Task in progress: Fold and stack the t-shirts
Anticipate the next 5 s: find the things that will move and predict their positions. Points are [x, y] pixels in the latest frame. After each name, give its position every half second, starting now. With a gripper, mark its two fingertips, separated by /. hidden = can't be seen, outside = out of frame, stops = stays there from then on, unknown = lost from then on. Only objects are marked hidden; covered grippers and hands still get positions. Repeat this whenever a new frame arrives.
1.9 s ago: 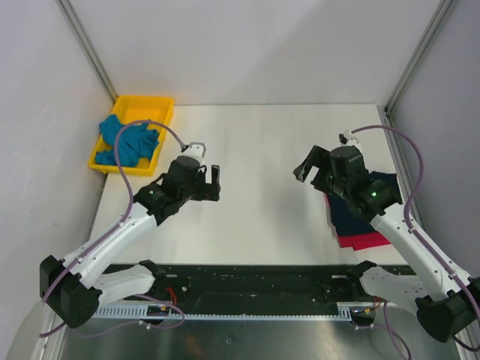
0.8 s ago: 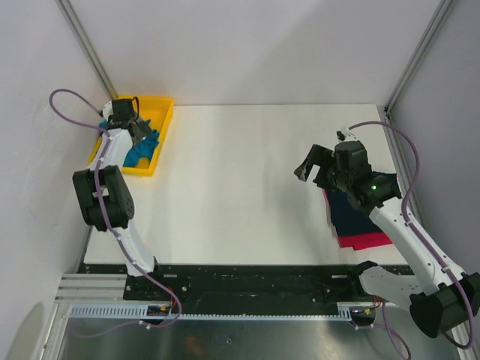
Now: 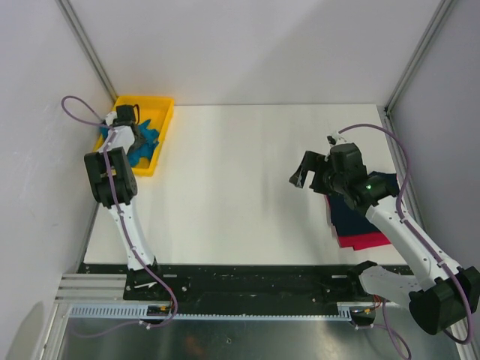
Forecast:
teal t-shirt: [130, 143] [133, 141] [158, 106] [218, 136] [251, 191] [252, 193] [252, 193] [252, 193] [254, 192] [262, 191] [260, 198]
robot's left gripper: [125, 157]/[137, 147] [136, 145]/[136, 145] [145, 98]/[145, 98] [205, 119]/[205, 119] [207, 173]/[230, 172] [198, 205]/[219, 203] [220, 221]/[237, 222] [259, 220]/[272, 221] [257, 220]/[257, 220] [215, 197]/[215, 197] [255, 224]/[263, 224]
robot's right gripper: [291, 180]/[314, 185] [289, 180]/[312, 186] [288, 175]/[310, 180] [295, 171]/[316, 179] [285, 190]/[307, 195] [267, 212]/[287, 213] [275, 204]/[292, 206] [279, 193]/[290, 195] [280, 192]/[280, 192] [292, 183]/[292, 183] [276, 195]/[276, 195]

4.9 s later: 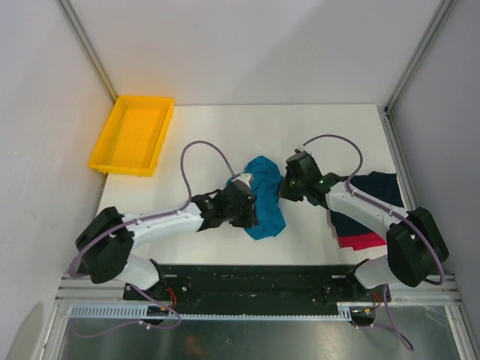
teal t-shirt: [260, 197] [258, 199] [258, 197] [264, 198] [270, 201] [270, 205] [270, 211] [267, 211] [264, 210] [262, 207] [250, 173]
robot's left gripper: [251, 221]/[257, 221] [261, 230]/[274, 232] [269, 231]/[269, 231] [231, 200]/[231, 200] [193, 184]/[193, 184] [217, 195]/[224, 193] [220, 206]/[231, 204] [233, 225]/[245, 225] [245, 229]/[258, 230] [237, 213]/[237, 213] [203, 142]/[203, 142]
robot's right gripper: [278, 194]/[278, 194] [282, 208]/[282, 208] [285, 210]/[285, 210] [287, 205]/[287, 205] [308, 192]/[308, 192] [272, 172]/[272, 172] [255, 190]/[260, 191] [275, 196]/[289, 199] [272, 235]/[287, 235] [294, 223]/[294, 223] [324, 153]/[324, 153]

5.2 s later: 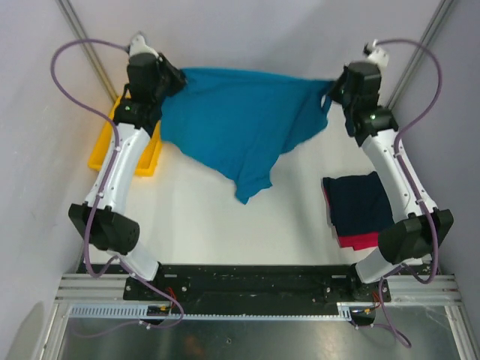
teal t-shirt: [240, 120] [255, 127] [245, 158] [237, 173] [237, 173] [238, 172] [238, 173] [239, 173] [241, 171] stops
robot's left gripper: [183, 73]/[183, 73] [167, 90]/[167, 90] [163, 195]/[173, 186] [163, 204]/[172, 196] [164, 214]/[171, 207] [166, 202]/[166, 202] [150, 189]/[159, 182] [159, 214]/[167, 207] [166, 193]/[166, 193] [172, 187]/[181, 182] [167, 191]/[173, 186]
robot's right gripper: [336, 84]/[336, 84] [341, 109]/[341, 109] [281, 207]/[297, 208] [305, 200]/[315, 204] [302, 215]/[312, 218] [296, 221]/[305, 223] [308, 221]/[308, 221] [318, 223]/[318, 223] [319, 214]/[319, 214] [323, 214]/[323, 214] [323, 214]/[323, 214]

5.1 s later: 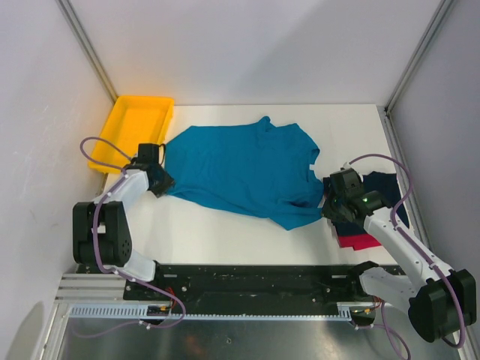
teal t-shirt: [243, 170] [240, 173] [238, 175] [238, 175] [238, 175] [238, 175] [238, 176] [238, 180] [237, 187] stops
robot's left gripper: [166, 192]/[171, 187] [153, 205]/[157, 199] [151, 217]/[154, 213] [155, 229]/[158, 224] [156, 233]/[160, 226] [155, 231]/[159, 224] [154, 228]/[158, 222] [147, 217]/[147, 217] [139, 218]/[139, 218] [135, 212]/[135, 212] [136, 212]/[136, 212]
robot's right gripper: [323, 214]/[323, 214] [323, 214]/[323, 214] [319, 216]/[319, 216] [316, 221]/[316, 221] [313, 220]/[313, 220] [313, 221]/[313, 221] [313, 221]/[313, 221] [301, 234]/[301, 234] [288, 261]/[288, 261] [281, 251]/[281, 251] [288, 243]/[288, 243]

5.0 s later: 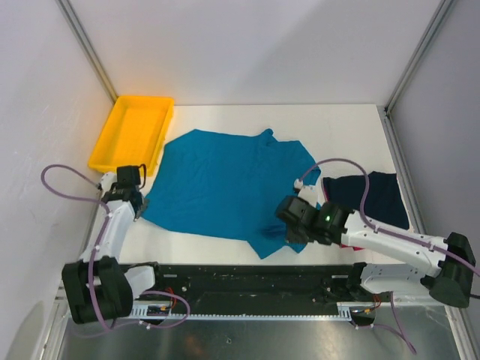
teal t-shirt: [235, 187] [235, 184] [235, 180] [235, 176] stops
robot's left gripper: [137, 212]/[137, 212] [149, 187]/[149, 187] [152, 178]/[152, 178] [153, 177]/[153, 177] [152, 179]/[152, 179] [152, 178]/[152, 178] [152, 177]/[152, 177] [154, 176]/[154, 176] [155, 177]/[155, 177] [157, 176]/[157, 176] [157, 174]/[164, 168]
robot's right gripper: [288, 238]/[288, 238] [298, 201]/[298, 201] [301, 186]/[301, 186] [305, 185]/[305, 185] [308, 187]/[308, 187] [307, 185]/[307, 185] [309, 185]/[309, 185] [306, 181]/[306, 181] [293, 170]/[293, 170] [296, 171]/[296, 171] [292, 167]/[304, 168]

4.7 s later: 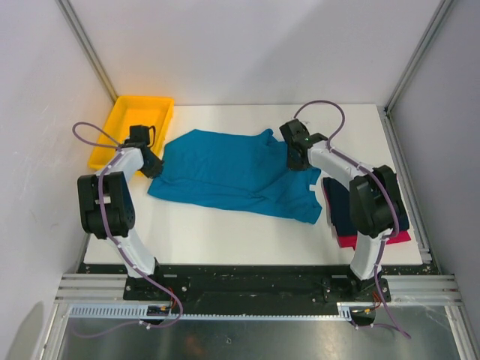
robot's left gripper: [158, 175]/[159, 173] [155, 170]/[161, 164] [161, 183]/[164, 180] [162, 184]/[165, 181] [162, 184]/[165, 181] [162, 184]/[165, 182] [162, 185]/[165, 182] [162, 185]/[165, 182] [162, 185]/[165, 182] [164, 188]/[167, 185] [160, 189]/[164, 186]
robot's right gripper: [296, 169]/[298, 169] [292, 170]/[297, 170] [276, 199]/[278, 199] [273, 203]/[275, 203] [273, 200]/[276, 200] [268, 188]/[270, 188] [264, 178]/[266, 178] [256, 170]/[259, 170] [271, 180]/[275, 180] [293, 207]/[297, 208] [307, 210]/[310, 211]

